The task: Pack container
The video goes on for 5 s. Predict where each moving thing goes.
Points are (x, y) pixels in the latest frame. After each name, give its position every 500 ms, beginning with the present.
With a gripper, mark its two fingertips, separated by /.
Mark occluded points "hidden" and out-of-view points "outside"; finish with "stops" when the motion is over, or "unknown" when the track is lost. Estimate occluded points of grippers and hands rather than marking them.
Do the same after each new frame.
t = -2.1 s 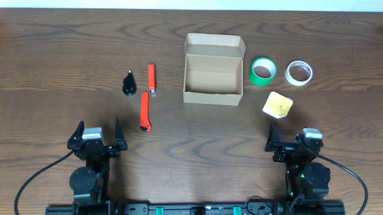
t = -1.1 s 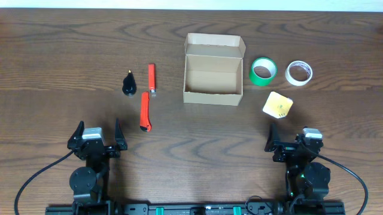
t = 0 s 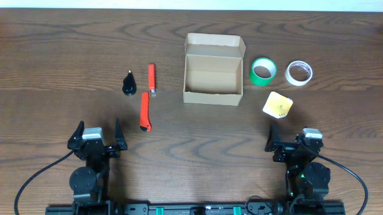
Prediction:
robot's left gripper: (84, 122)/(116, 120) (84, 122)/(116, 120) (83, 118)/(114, 114) (93, 124)/(122, 120) (82, 72)/(115, 69) (67, 65)/(96, 58) stops
robot's right gripper: (273, 125)/(304, 127) (268, 126)/(296, 127) (259, 119)/(285, 120) (264, 61)/(293, 63) (259, 62)/(287, 64) (266, 63)/(293, 70) (277, 60)/(305, 68) (274, 66)/(297, 72) (268, 68)/(285, 72) (273, 75)/(274, 75) (278, 68)/(278, 68)

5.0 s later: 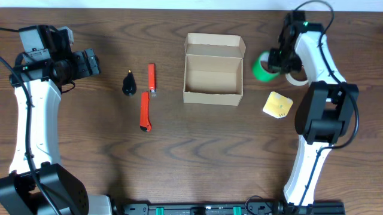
green tape roll: (266, 67) (242, 42) (205, 57) (201, 69) (198, 71) (198, 71) (199, 75) stops
robot's right gripper: (277, 70)/(278, 70) (254, 40)/(255, 39) (213, 52)/(214, 52) (212, 65)/(212, 65) (209, 68)/(210, 68) (209, 69)/(209, 69) (206, 72)/(213, 69) (218, 53)/(226, 51) (322, 40)/(333, 44) (312, 71)/(324, 76) (305, 78)/(316, 83)

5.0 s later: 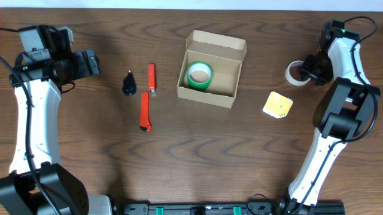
white tape roll: (299, 73) (298, 73) (286, 54) (265, 26) (205, 50) (198, 66) (201, 69) (200, 73) stops
robot's right gripper: (305, 78)/(316, 83) (308, 80)/(309, 81) (305, 80)/(305, 80) (280, 24)/(280, 24) (211, 47)/(211, 47) (208, 60)/(208, 60) (212, 64)/(212, 64) (207, 70)/(214, 66) (209, 64)/(220, 59) (255, 32)/(272, 28) (278, 67)/(298, 74)

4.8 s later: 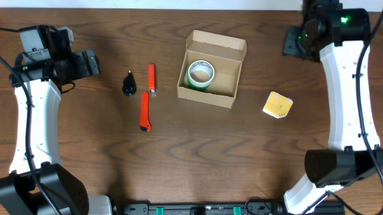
small yellow notepad: (278, 105) (278, 105) (278, 105) (278, 105) (277, 105) (277, 104) (278, 103) (279, 101) (270, 99) (247, 81) (222, 52)
robot's right gripper: (287, 49)/(307, 53) (272, 92)/(293, 99) (264, 98)/(290, 107) (268, 99)/(293, 109) (266, 101)/(290, 111) (268, 101)/(287, 110) (268, 101)/(287, 110) (270, 100)/(288, 109) (270, 88)/(290, 96) (235, 82)/(256, 84) (220, 39)/(244, 39)

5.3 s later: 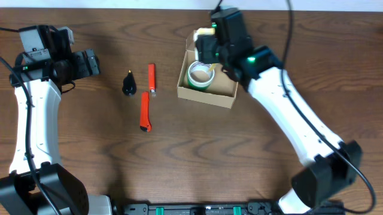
small yellow notepad: (207, 47) (197, 51) (192, 49) (193, 55) (196, 64) (200, 71) (201, 74) (202, 77) stops
robot's right gripper: (200, 43)/(221, 41) (189, 47)/(209, 45) (184, 46)/(203, 43) (183, 52)/(203, 49) (188, 63)/(206, 60) (192, 69)/(212, 64) (190, 74)/(213, 68) (188, 75)/(214, 67) (188, 68)/(212, 60) (203, 69)/(211, 67) (209, 71)/(209, 71)

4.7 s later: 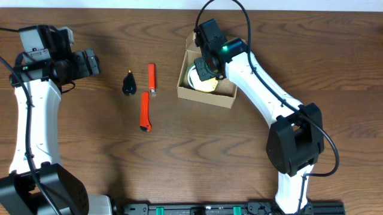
green tape roll: (199, 76) (199, 76) (199, 76) (199, 76) (199, 76) (199, 76) (199, 76) (199, 76) (197, 74) (195, 72) (191, 70)
white tape roll: (200, 73) (200, 73) (200, 73) (200, 73) (200, 73) (200, 73) (200, 73) (200, 73) (198, 71) (196, 70) (192, 67)
small yellow notepad: (203, 79) (203, 79) (203, 79) (203, 79) (203, 79) (203, 79) (203, 79) (203, 79) (201, 76) (198, 71) (194, 67)
open cardboard box: (212, 69) (212, 69) (212, 69) (212, 69) (212, 69) (212, 69) (212, 69) (212, 69) (210, 68) (207, 66) (204, 64)
robot's right gripper: (208, 70)/(208, 70) (209, 72)/(209, 72) (206, 70)/(206, 70) (201, 62)/(201, 62) (200, 58)/(200, 58) (206, 61)/(206, 61) (218, 78)/(218, 78) (221, 84)/(221, 84) (219, 89)/(219, 89) (214, 81)/(214, 81) (209, 75)/(209, 75)

